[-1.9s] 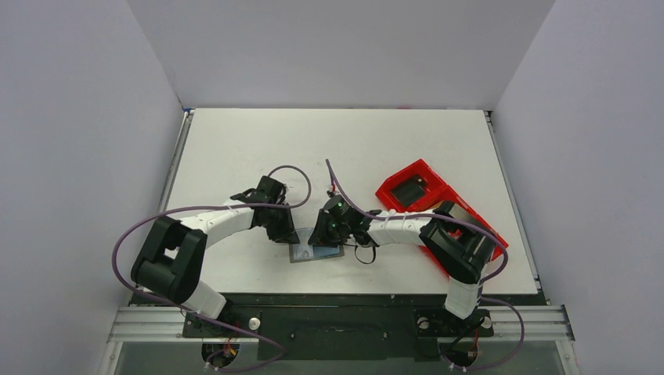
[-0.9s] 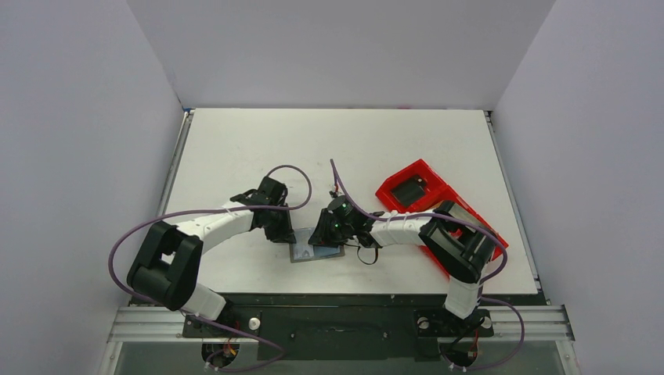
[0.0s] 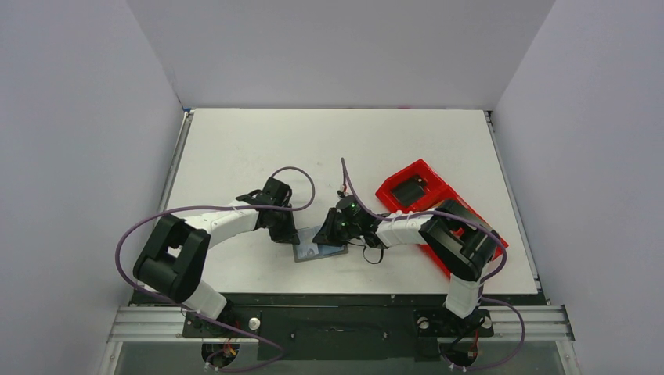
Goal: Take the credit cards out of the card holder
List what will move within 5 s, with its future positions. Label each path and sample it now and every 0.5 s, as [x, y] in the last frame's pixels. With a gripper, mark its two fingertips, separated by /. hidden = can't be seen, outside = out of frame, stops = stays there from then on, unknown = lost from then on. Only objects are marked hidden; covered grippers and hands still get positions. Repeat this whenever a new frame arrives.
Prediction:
silver credit card: [310, 243] [314, 242] [317, 241] [317, 241] [318, 241] [321, 240] [323, 240] [321, 241] [319, 241] [324, 241] [329, 240]
right gripper: [312, 240]/[315, 243] [316, 239]/[320, 242] [321, 237]/[323, 240] [317, 236]/[320, 239] [320, 236]/[322, 239] [323, 236]/[326, 239] [325, 236]/[328, 239] [323, 237]/[325, 240] [318, 237]/[321, 240] [324, 236]/[327, 239] [331, 234]/[333, 237]

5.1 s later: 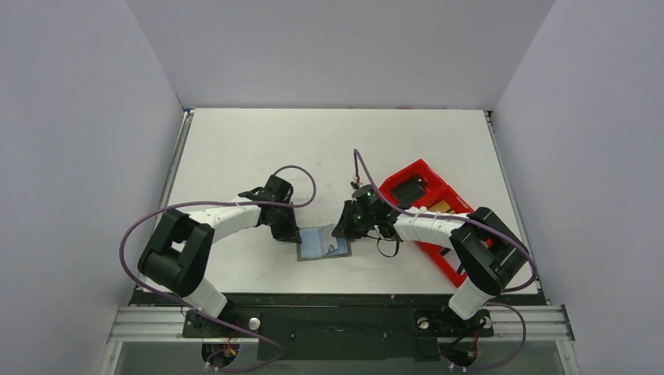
silver credit card: [330, 239] [334, 233] [334, 226] [331, 222] [328, 218] [328, 215] [336, 214] [361, 213] [416, 230] [465, 251] [473, 253]
left gripper: [294, 242]/[302, 241] [296, 235]/[306, 232] [304, 224]/[317, 219] [309, 219]/[320, 214] [315, 213]/[324, 210] [317, 212]/[326, 207] [316, 212]/[325, 205] [308, 212]/[319, 205] [307, 214]/[319, 209] [310, 215]/[323, 210] [313, 214]/[326, 210]
right gripper: [332, 233]/[334, 236] [338, 226]/[340, 229] [338, 218]/[340, 222] [332, 215]/[335, 218] [327, 211]/[329, 214] [325, 210]/[327, 213] [332, 210]/[334, 213] [358, 210]/[360, 213] [412, 226]/[415, 229] [456, 244]/[460, 245] [464, 243]/[468, 243]

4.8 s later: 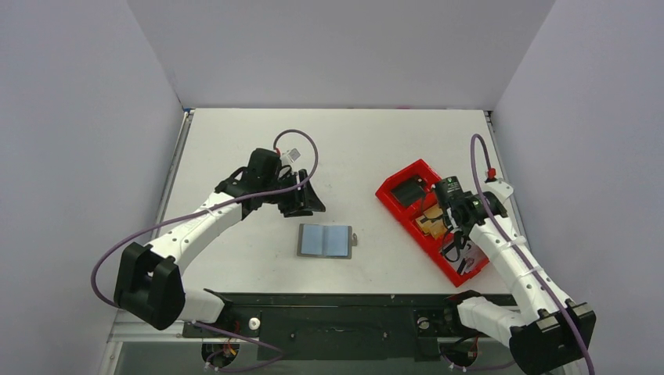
left gripper: [312, 214]/[326, 210] [313, 214]/[327, 210] [314, 214]/[328, 210] [314, 214]/[328, 210] [314, 214]/[328, 210] [314, 215]/[328, 211] [313, 217]/[326, 213] [303, 226]/[316, 222] [299, 239]/[309, 236] [300, 241]/[309, 239] [301, 244]/[309, 243]
right gripper: [462, 242]/[466, 243] [466, 243]/[470, 243] [469, 244]/[474, 243] [470, 247]/[476, 244] [470, 249]/[479, 246] [466, 244]/[477, 243] [450, 230]/[463, 232] [380, 213]/[395, 219] [329, 232]/[342, 235] [328, 236]/[340, 238] [327, 239]/[337, 241]

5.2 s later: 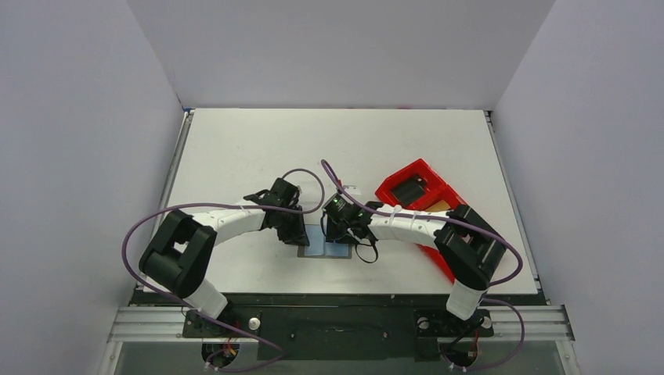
left gripper: [302, 246]/[309, 244] [309, 243]/[316, 242] [316, 241]/[324, 239] [303, 232]/[317, 229] [299, 238]/[315, 235] [303, 235]/[319, 231] [307, 231]/[322, 226] [317, 229]/[329, 224] [321, 230]/[334, 223] [327, 232]/[344, 224] [329, 235]/[347, 226]
right gripper: [327, 240]/[336, 242] [328, 240]/[337, 242] [329, 239]/[338, 241] [337, 236]/[345, 239] [345, 240]/[352, 242] [345, 239]/[352, 242] [344, 238]/[350, 241] [338, 233]/[344, 237] [342, 229]/[350, 233] [353, 235]/[361, 238] [354, 238]/[361, 241]

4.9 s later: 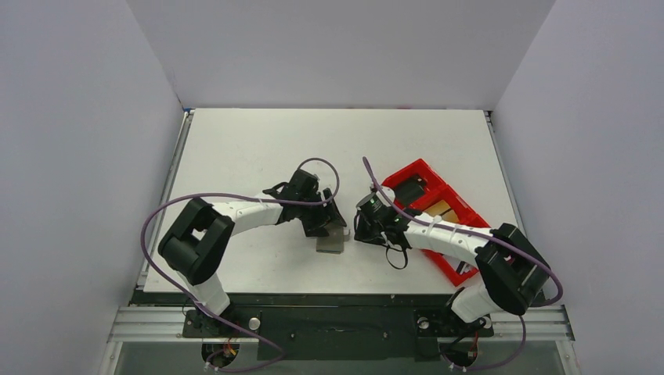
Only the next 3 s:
left gripper: [329, 235]/[347, 226] [329, 235]/[347, 226] [324, 231]/[342, 222] [319, 227]/[338, 219] [303, 220]/[323, 212] [294, 217]/[315, 212] [286, 204]/[306, 198]
right gripper: [355, 238]/[362, 241] [348, 235]/[355, 239] [344, 235]/[351, 239] [341, 234]/[346, 238] [337, 232]/[342, 236] [336, 223]/[344, 228] [343, 198]/[353, 206]

